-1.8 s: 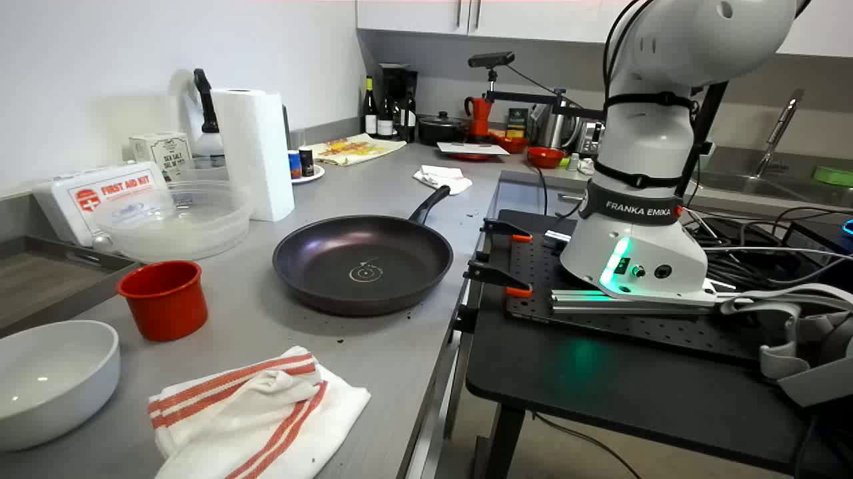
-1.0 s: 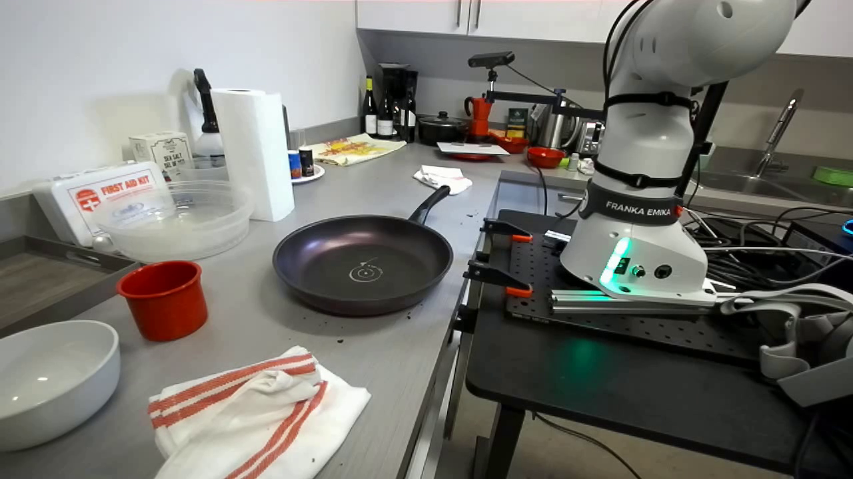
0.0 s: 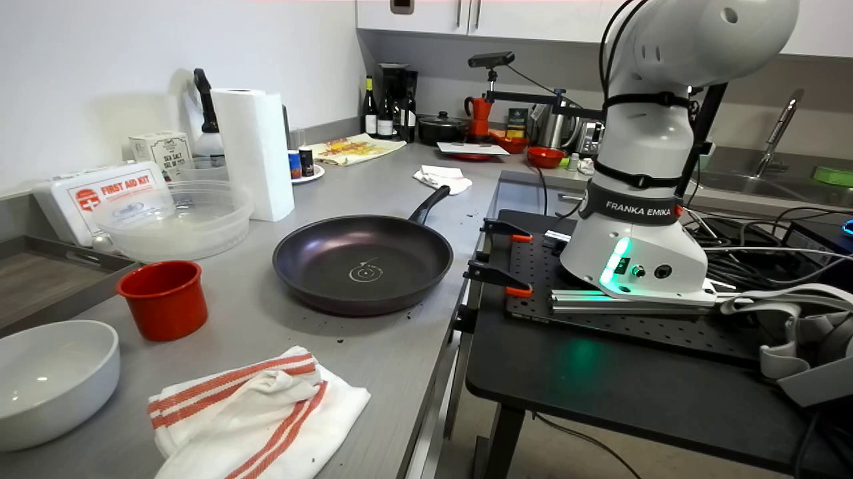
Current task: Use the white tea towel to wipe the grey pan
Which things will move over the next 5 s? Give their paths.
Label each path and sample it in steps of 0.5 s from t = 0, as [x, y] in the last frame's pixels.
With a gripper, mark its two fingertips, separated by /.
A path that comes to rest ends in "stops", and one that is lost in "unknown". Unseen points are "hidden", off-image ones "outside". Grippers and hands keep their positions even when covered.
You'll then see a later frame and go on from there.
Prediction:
gripper: [398, 8]/[399, 15] [372, 58]/[378, 72] [344, 111]/[350, 132] [330, 163]/[342, 191] [318, 216]/[339, 250] [296, 266]/[322, 301] [281, 314]/[309, 352] [269, 360]/[299, 398] [249, 387]/[278, 426] [242, 394]/[264, 425] [251, 403]/[256, 410]

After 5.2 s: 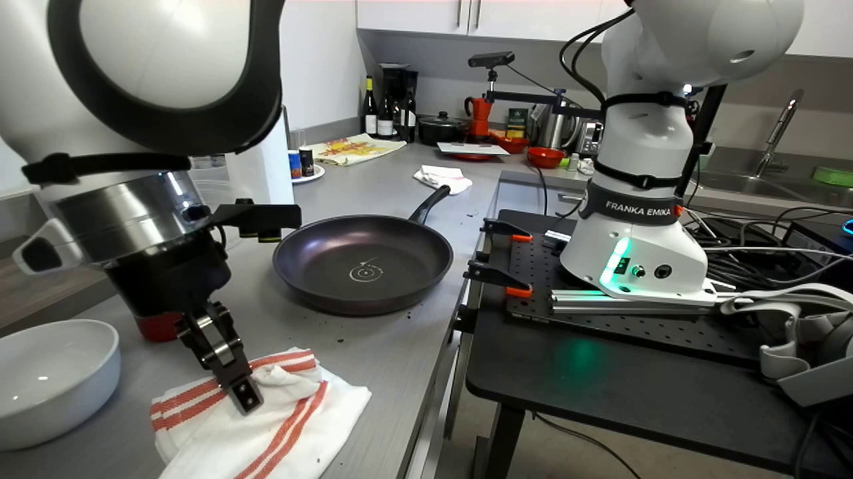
white tea towel with red stripes: [256, 420] [232, 409] [207, 357] [198, 275] [211, 194] [250, 164] [293, 182] [335, 210] [378, 238] [383, 251] [382, 264]
gripper: [250, 403]/[254, 407] [226, 381]/[229, 386] [205, 312]/[207, 316] [200, 224]/[201, 226] [212, 144]/[211, 144] [251, 118]/[250, 118] [297, 143]/[296, 143] [346, 180]/[345, 180] [386, 213]/[385, 214] [387, 235]/[386, 236] [385, 261]/[384, 262]

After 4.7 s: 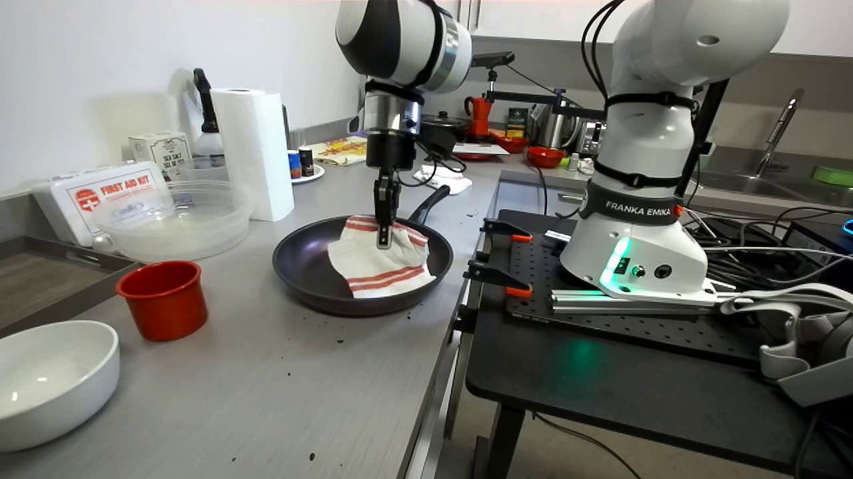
white tea towel with red stripes: [381, 258] [382, 269] [382, 272] [377, 277] [371, 282] [370, 302] [366, 314] [358, 321] [353, 342] [342, 362] [269, 273]
dark grey frying pan: [364, 261] [364, 261] [364, 261] [364, 262] [364, 263] [360, 278] [358, 290] stops
gripper: [385, 247]/[384, 248] [386, 269]/[386, 271] [385, 275]/[384, 277] [379, 281]/[378, 283] [374, 296]/[373, 297] [374, 315]/[374, 317] [368, 327]/[368, 328] [359, 322]/[360, 323] [357, 325]/[359, 326] [356, 350]/[361, 352] [269, 242]/[269, 243]

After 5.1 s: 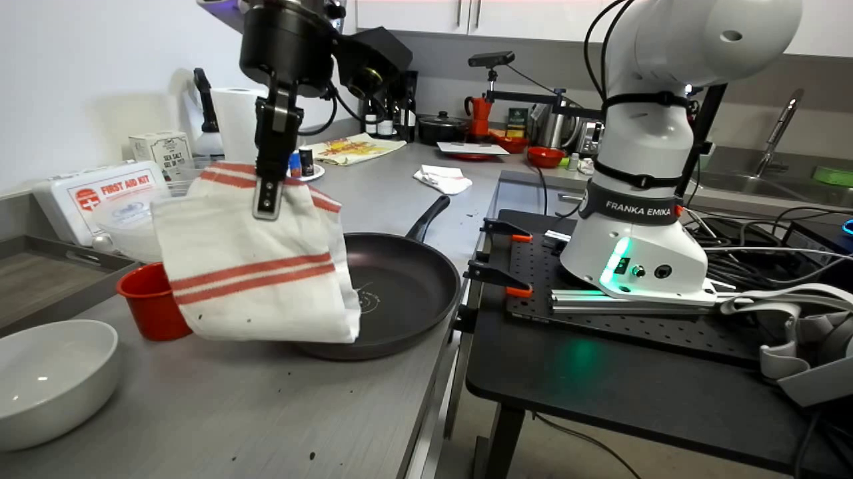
white tea towel with red stripes: [259, 261] [304, 251] [346, 249] [360, 272] [372, 295] [374, 312] [366, 313] [358, 314] [348, 300] [339, 281] [343, 283]
gripper: [265, 223]/[265, 224] [306, 181]/[304, 181] [351, 220]/[350, 221] [375, 273]/[374, 275] [376, 299]/[375, 301] [384, 325]/[385, 327] [388, 338]/[390, 340] [365, 315]/[365, 317] [352, 291]/[351, 293] [345, 272]/[344, 274] [349, 273]/[348, 274]

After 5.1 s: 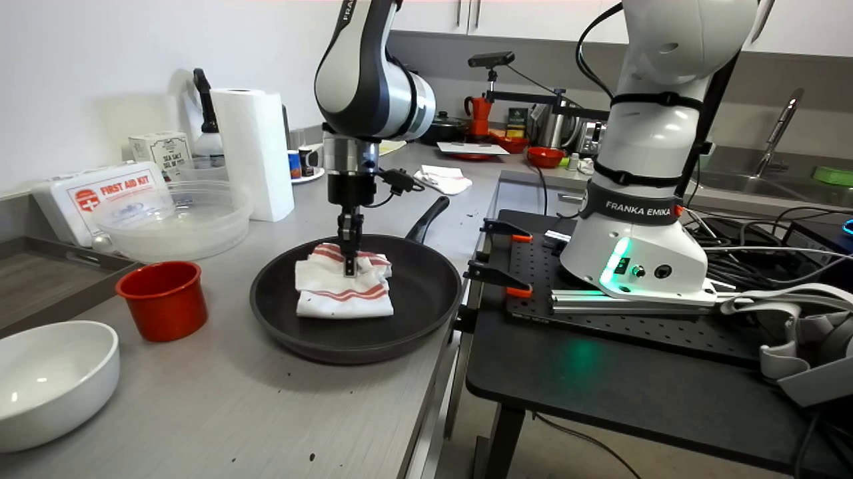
white tea towel with red stripes: [344, 283] [354, 304] [364, 325] [360, 338] [346, 367] [327, 391] [282, 389] [212, 395] [170, 420] [176, 435] [202, 439]
dark grey frying pan: [356, 295] [356, 297] [356, 298] [354, 306] [351, 313] stops
gripper: [350, 276]/[350, 278] [358, 311]/[359, 314] [368, 341]/[370, 344] [364, 353]/[367, 356] [346, 357]/[350, 361] [339, 374]/[345, 380] [307, 366]/[314, 374] [234, 343]/[240, 354] [174, 368]/[177, 380] [161, 392]/[162, 402] [211, 407]/[212, 417]

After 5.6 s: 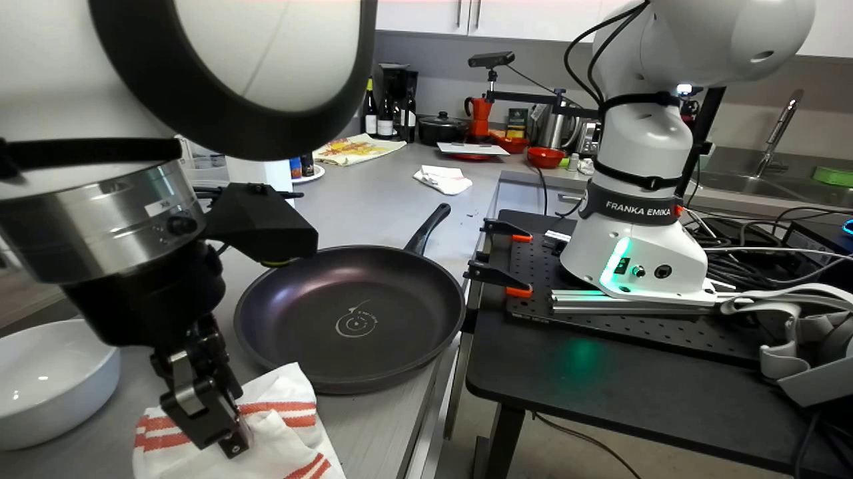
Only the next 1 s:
gripper: [230, 401]/[239, 447] [212, 382]/[228, 458] [220, 303]/[239, 373]

